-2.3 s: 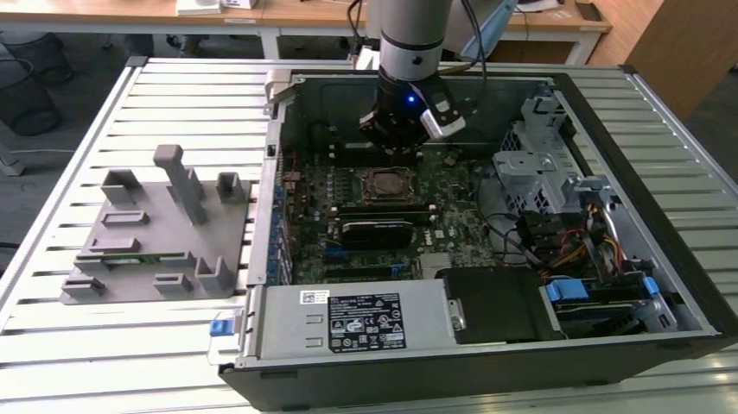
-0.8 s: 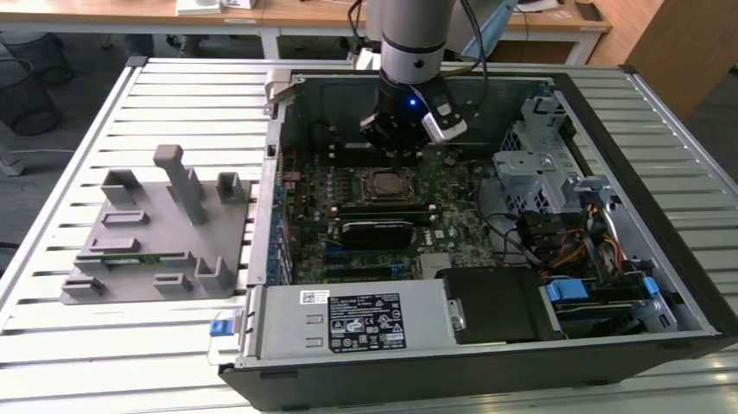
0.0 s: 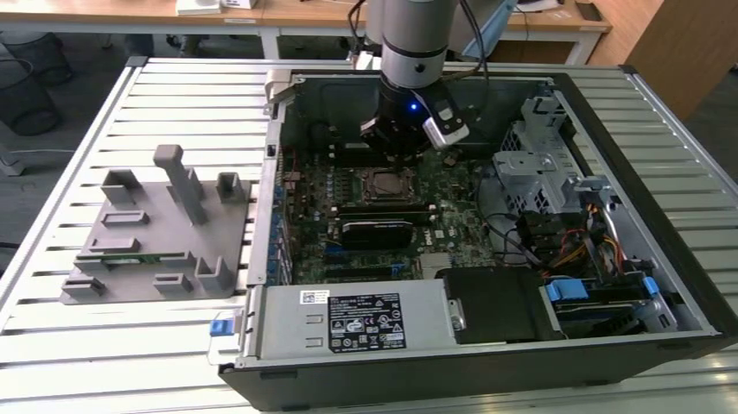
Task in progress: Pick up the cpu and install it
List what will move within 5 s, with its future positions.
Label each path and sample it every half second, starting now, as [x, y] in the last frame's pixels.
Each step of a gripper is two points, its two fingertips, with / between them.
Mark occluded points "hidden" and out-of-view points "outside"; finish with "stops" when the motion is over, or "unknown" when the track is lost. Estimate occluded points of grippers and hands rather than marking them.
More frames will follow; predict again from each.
gripper: [396, 172]/[396, 172] [397, 171]/[396, 171] [398, 161]/[398, 161] [399, 157]/[399, 157] [399, 161]/[399, 161] [400, 168]/[400, 168] [401, 171]/[400, 171] [401, 177]/[401, 177] [402, 184]/[401, 184] [398, 186]/[398, 186] [397, 190]/[397, 190]

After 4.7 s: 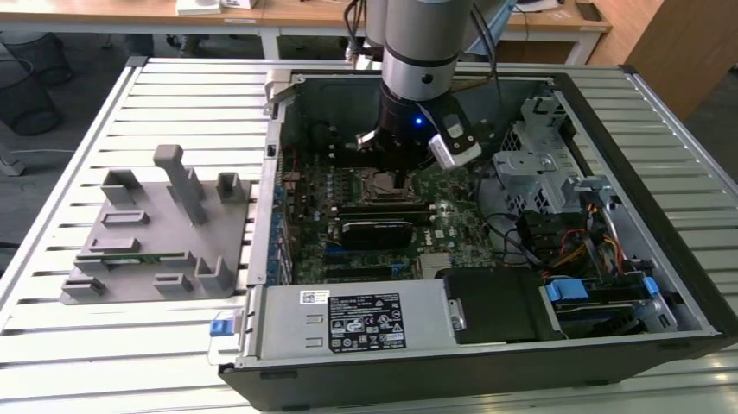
metal CPU socket lever: [368, 161] [368, 163] [367, 165] [367, 168] [367, 170] [367, 171] stops
gripper: [397, 187]/[397, 187] [397, 192]/[397, 192] [394, 195]/[393, 195] [385, 196]/[385, 196] [383, 195]/[382, 196] [382, 197]/[382, 197] [382, 198]/[381, 198] [381, 196]/[381, 196] [381, 197]/[381, 197] [378, 199]/[377, 199] [374, 200]/[374, 200]

